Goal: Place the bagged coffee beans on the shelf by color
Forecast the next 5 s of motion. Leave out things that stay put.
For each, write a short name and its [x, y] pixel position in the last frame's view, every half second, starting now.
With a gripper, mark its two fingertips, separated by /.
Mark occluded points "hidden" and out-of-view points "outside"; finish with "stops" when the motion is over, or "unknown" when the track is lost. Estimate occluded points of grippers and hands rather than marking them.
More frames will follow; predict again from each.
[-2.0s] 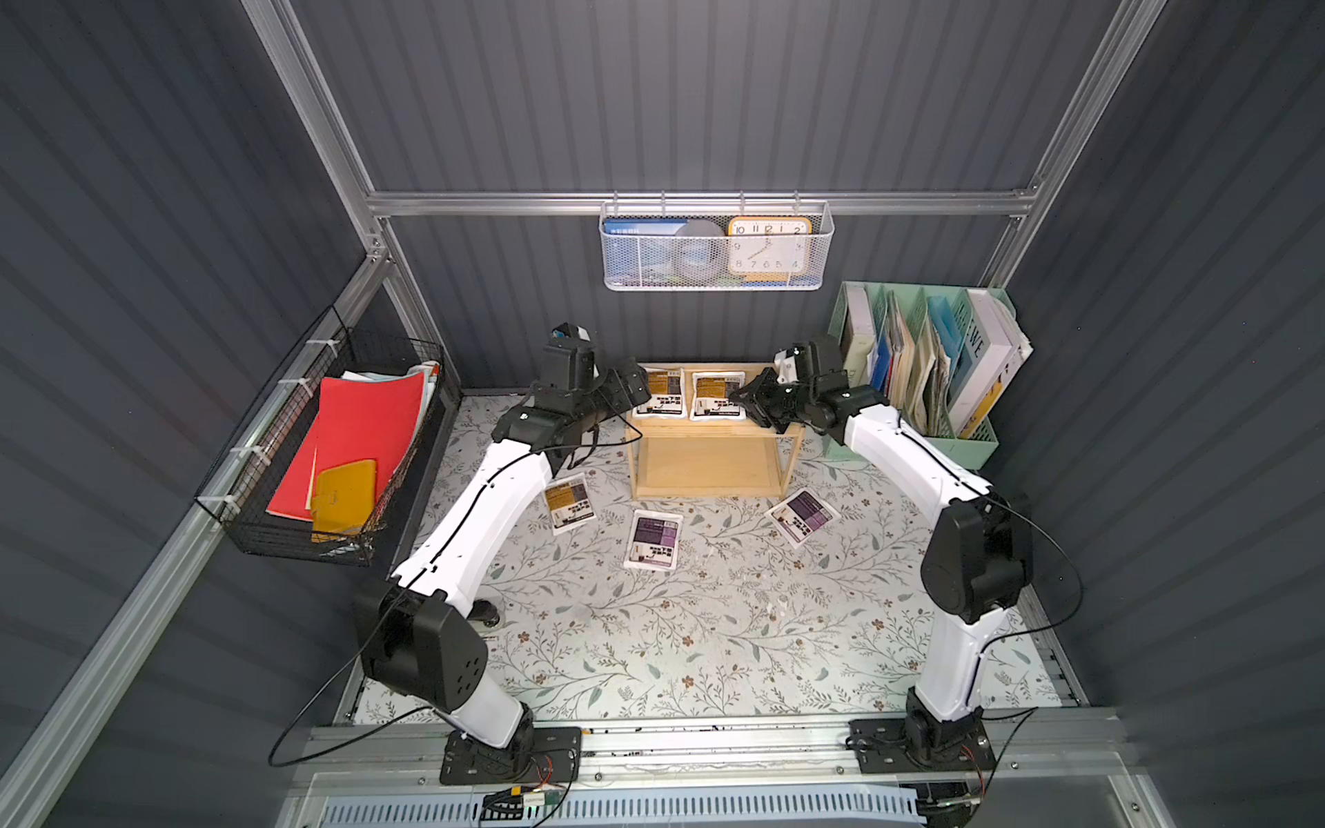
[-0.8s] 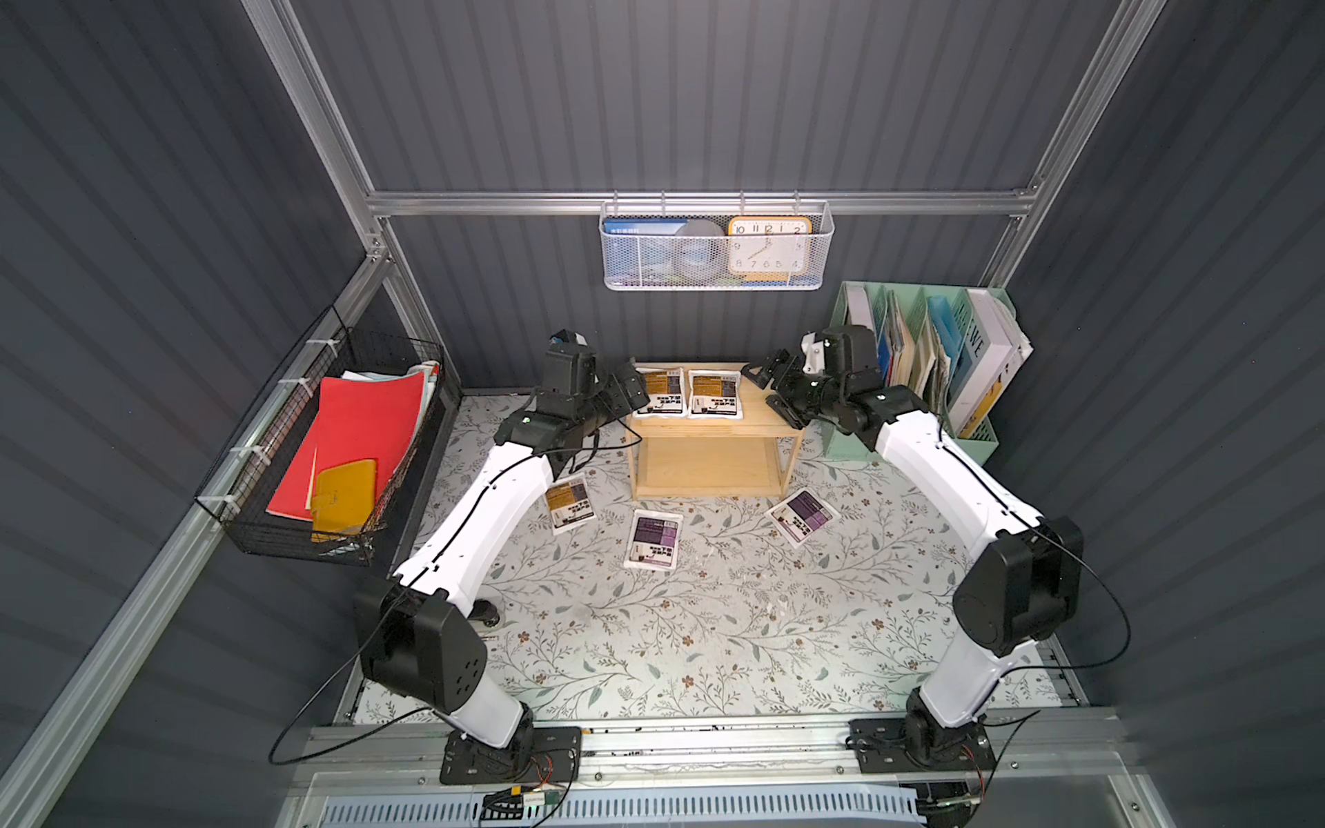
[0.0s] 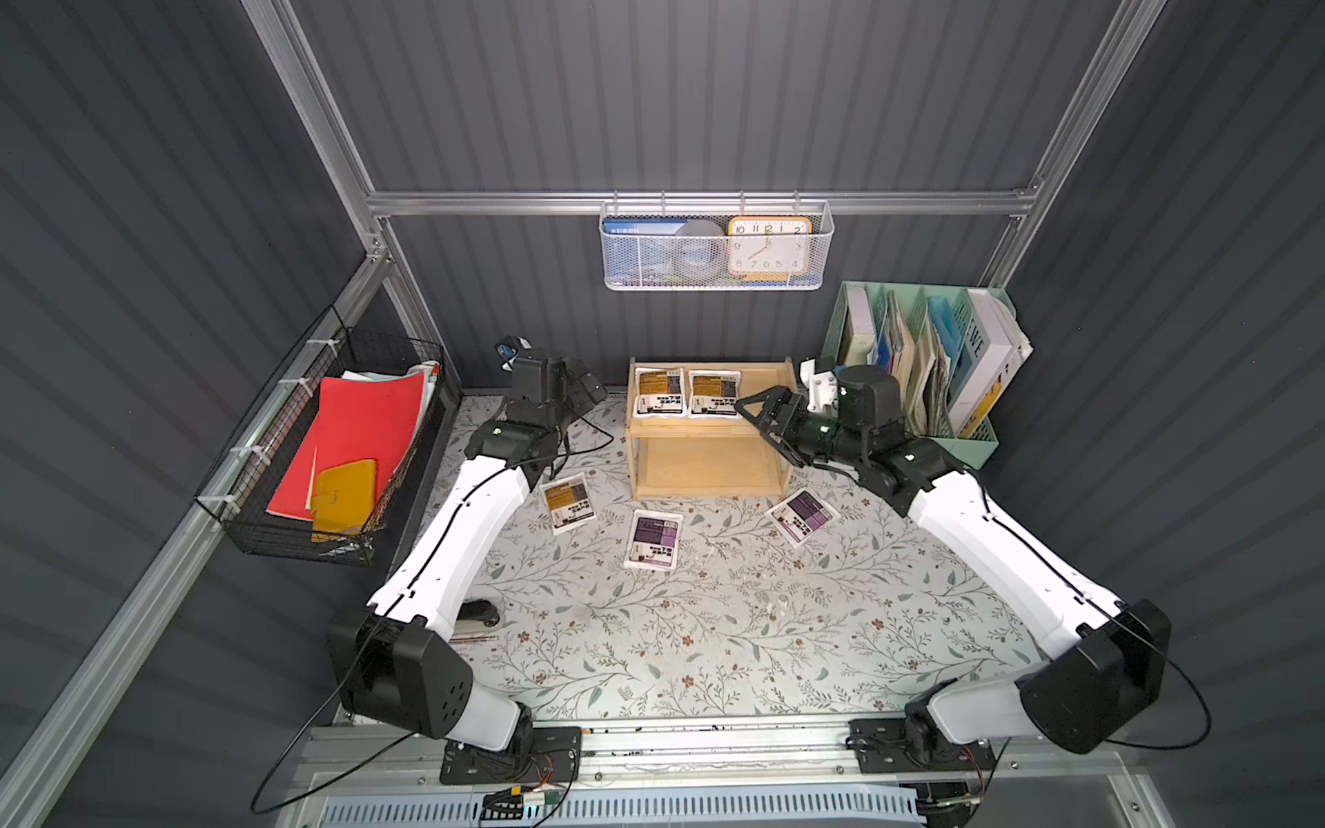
yellow coffee bag: [567, 503] [567, 503] [567, 503] [567, 503] [567, 508] [566, 516] [567, 529] [581, 549] [592, 553] stops
robot's left gripper: [543, 403]/[588, 372] [501, 435]/[541, 400] [513, 475]/[548, 444] [505, 481]/[544, 458] [518, 486]/[557, 468] [536, 500]/[578, 483] [542, 526]/[584, 505] [557, 550]/[595, 521] [560, 549]/[597, 514] [543, 564]/[579, 527] [532, 580]/[564, 539]
robot's right gripper: [736, 406]/[760, 428] [680, 488]/[712, 499] [678, 565]/[713, 574] [688, 567]/[724, 578] [691, 560]/[726, 572] [696, 565]/[731, 576] [693, 568]/[727, 579] [687, 574]/[722, 585] [669, 573]/[702, 585] [617, 543]/[648, 554] [600, 535]/[627, 544]

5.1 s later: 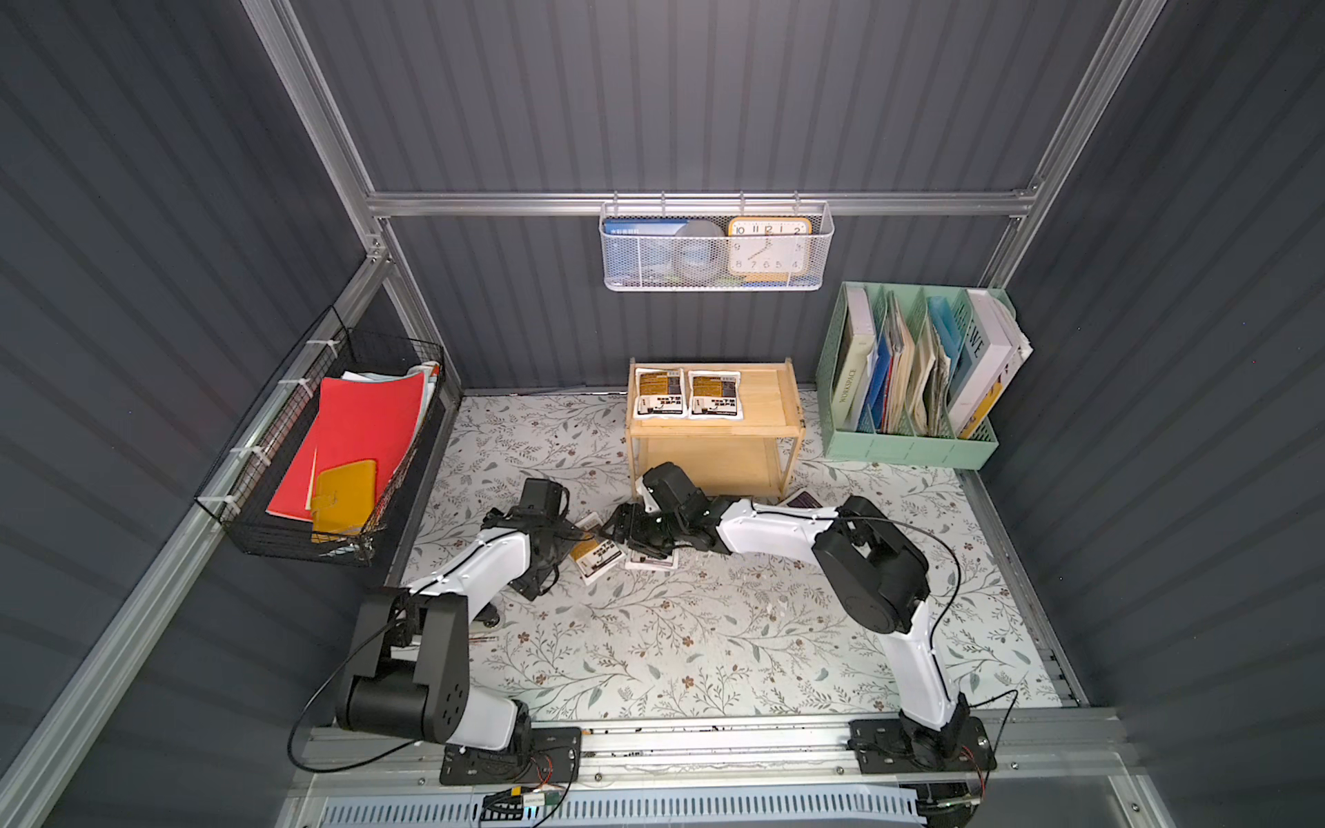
yellow coffee bag: [594, 553] [588, 551] [583, 550] [580, 549] [580, 549] [578, 550] [580, 550] [587, 549] [586, 535] [591, 502] [654, 428]
robot's left gripper: [533, 580]/[565, 539] [537, 576]/[568, 535] [539, 570]/[568, 529] [538, 568]/[568, 529] [536, 570]/[568, 533] [535, 571]/[567, 534] [526, 554]/[559, 515] [520, 496]/[556, 456] [510, 452]/[551, 414] [507, 391]/[550, 354] [524, 368]/[566, 334]
robot's right gripper: [599, 534]/[626, 543] [594, 543]/[619, 552] [591, 550]/[606, 556] [589, 547]/[605, 555] [588, 547]/[604, 555] [590, 556]/[596, 559] [598, 561]/[599, 561] [606, 557]/[607, 557] [607, 546]/[608, 547] [611, 519]/[612, 519] [677, 441]/[677, 442]

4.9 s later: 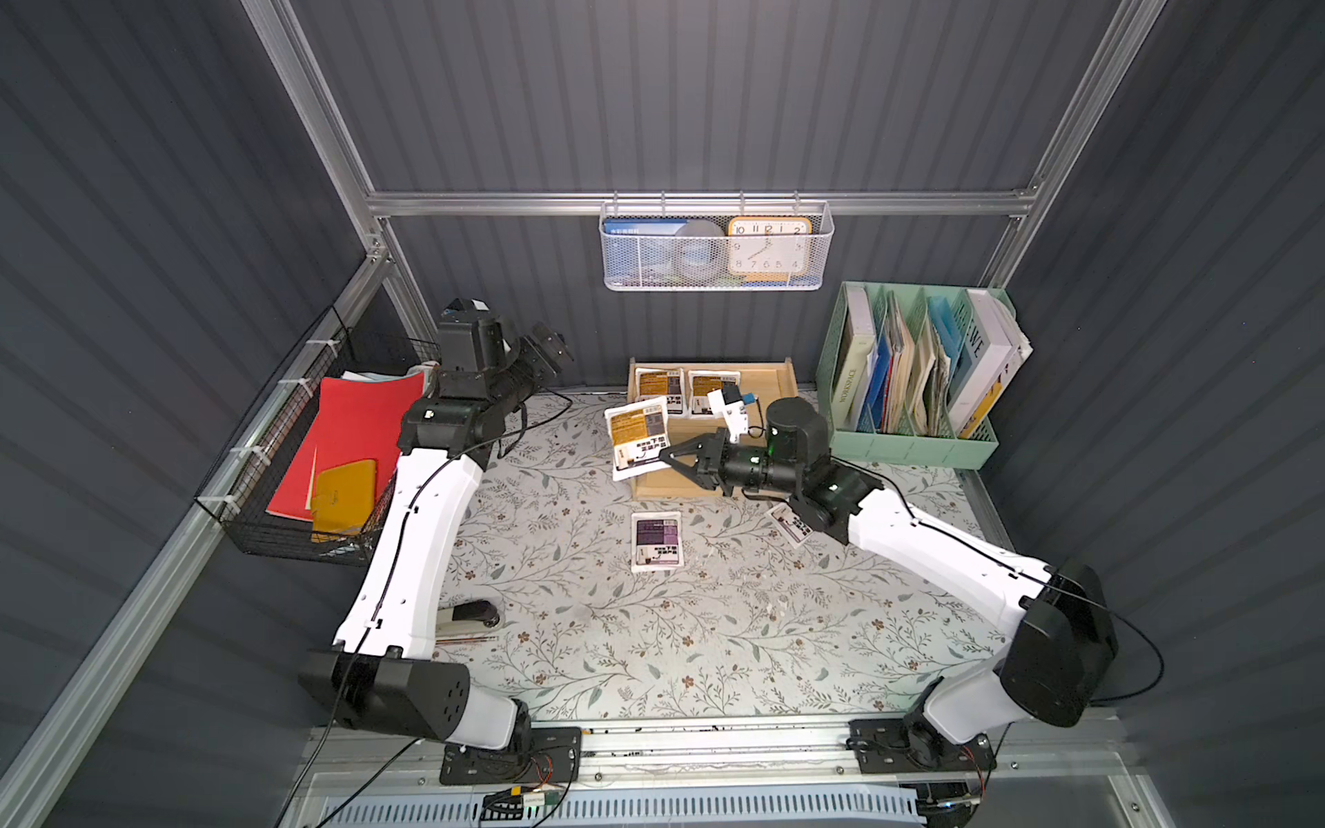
yellow coffee bag: [640, 439] [710, 385] [754, 377] [775, 381] [775, 385] stops
robot's left gripper: [520, 372]/[562, 337] [561, 348]/[602, 318] [599, 350]/[640, 325] [637, 355]/[679, 335] [643, 355]/[686, 337] stops
robot's right gripper: [661, 455]/[661, 456] [727, 407]/[727, 407] [768, 390]/[769, 390] [793, 398]/[793, 399] [789, 399]/[789, 400] [787, 403]/[787, 404] [784, 400]/[795, 408] [786, 391]/[804, 404] [786, 385]/[804, 399] [790, 377]/[809, 391] [783, 366]/[801, 380]

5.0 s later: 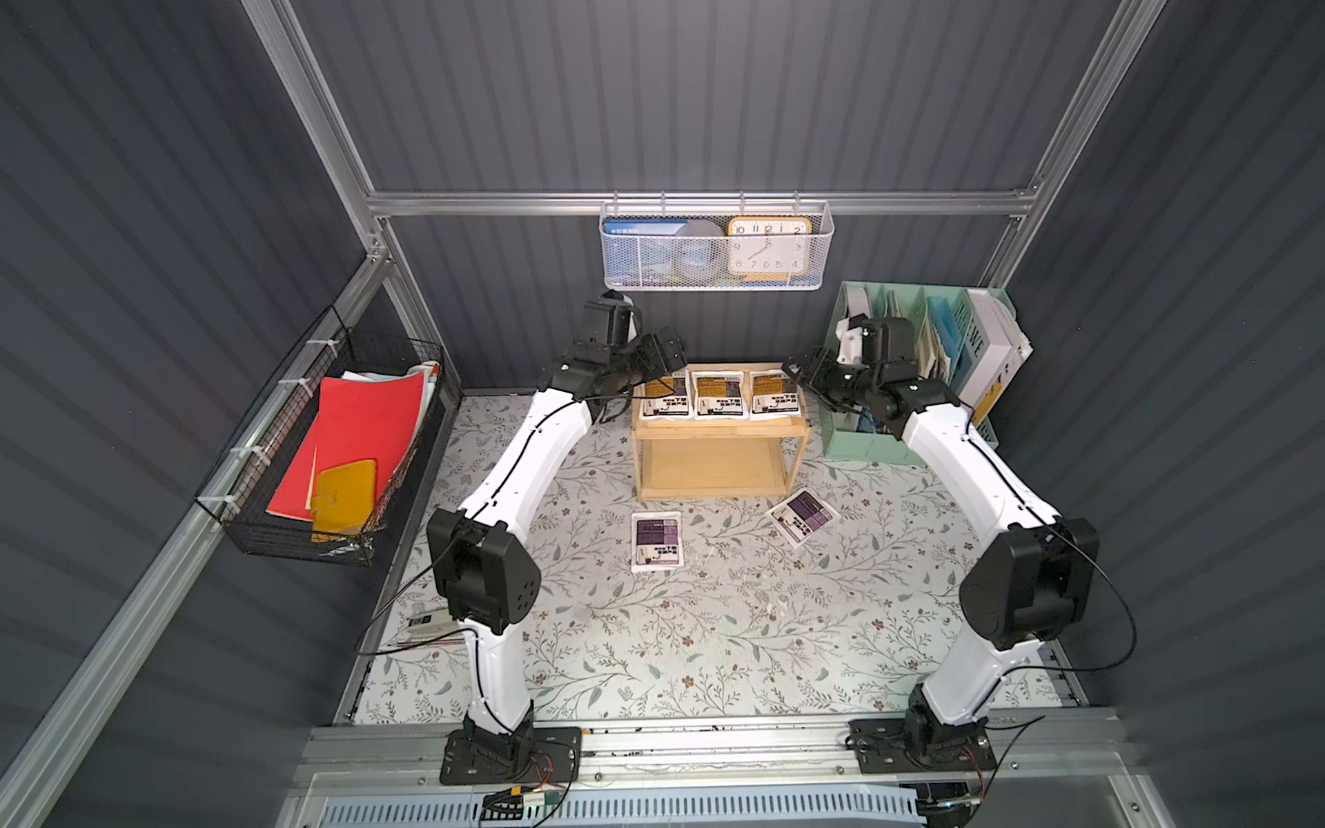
robot's left gripper: [643, 365]/[686, 346] [642, 367]/[685, 349] [625, 379]/[670, 360] [585, 415]/[633, 396] [574, 470]/[621, 451] [590, 504]/[633, 484] [591, 524]/[634, 504] [588, 535]/[631, 517] [593, 539]/[637, 522] stops
robot's right gripper: [783, 366]/[801, 380] [770, 374]/[789, 387] [788, 352]/[805, 365] [758, 416]/[776, 426] [719, 496]/[739, 505] [707, 531]/[728, 542] [673, 556]/[694, 567] [663, 550]/[681, 563] [663, 549]/[674, 561] [674, 562]/[674, 562] [694, 581]/[694, 581]

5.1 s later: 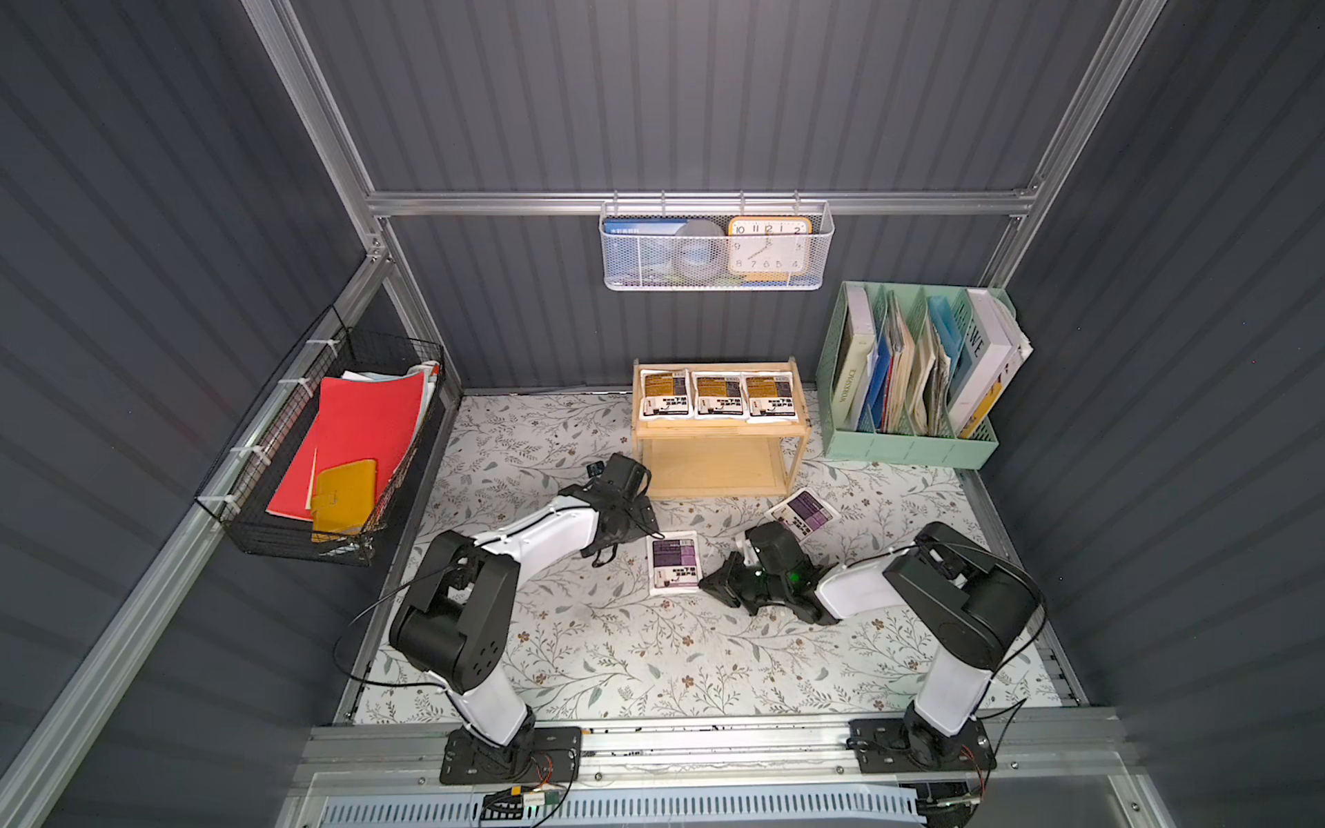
purple coffee bag: [675, 563] [710, 555] [709, 564] [712, 569] [712, 569] [712, 569] [712, 569] [713, 569] [714, 569] stops
robot's left gripper: [600, 537]/[646, 521] [611, 540]/[657, 527] [618, 537]/[665, 526] [631, 536]/[677, 527] [634, 533]/[680, 525] [640, 535]/[687, 529] [644, 539]/[691, 537] [644, 542]/[691, 543] [644, 542]/[691, 543] [645, 541]/[693, 540] [626, 510]/[677, 497]
robot's right gripper: [701, 584]/[701, 584] [738, 574]/[738, 574] [739, 581]/[739, 581] [741, 579]/[751, 585] [749, 577]/[771, 591] [757, 587]/[775, 608] [740, 577]/[756, 600] [732, 567]/[746, 590] [724, 569]/[729, 578] [729, 582]/[730, 584] [735, 581]/[736, 584]

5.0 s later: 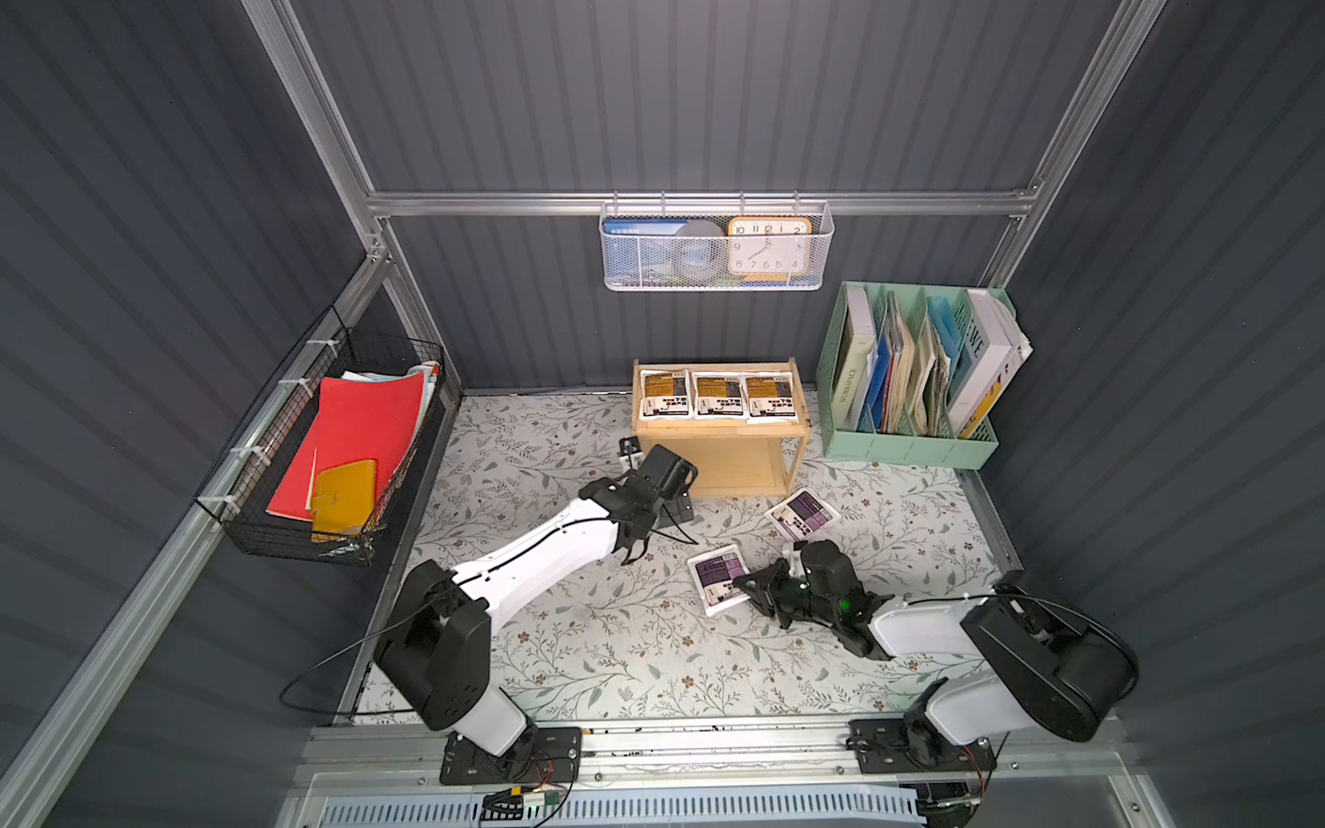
purple coffee bag: [720, 578] [720, 551] [700, 511] [690, 484] [681, 462] stops
robot's left gripper: [626, 510]/[677, 497] [592, 505]/[639, 482] [574, 505]/[612, 476] [568, 499]/[603, 468] [571, 504]/[605, 474] [572, 508]/[606, 478] [572, 509]/[606, 479] [571, 510]/[605, 480] [560, 505]/[598, 479] [605, 510]/[648, 490] [635, 515]/[682, 501]
robot's right gripper: [735, 581]/[736, 584] [733, 554]/[734, 556] [711, 515]/[712, 517] [699, 487]/[700, 489] [689, 464]/[690, 466] [676, 456]/[683, 469] [681, 455]/[696, 477] [686, 477]/[703, 498] [755, 516]/[772, 539] [840, 504]/[860, 533] [834, 497]/[856, 524]

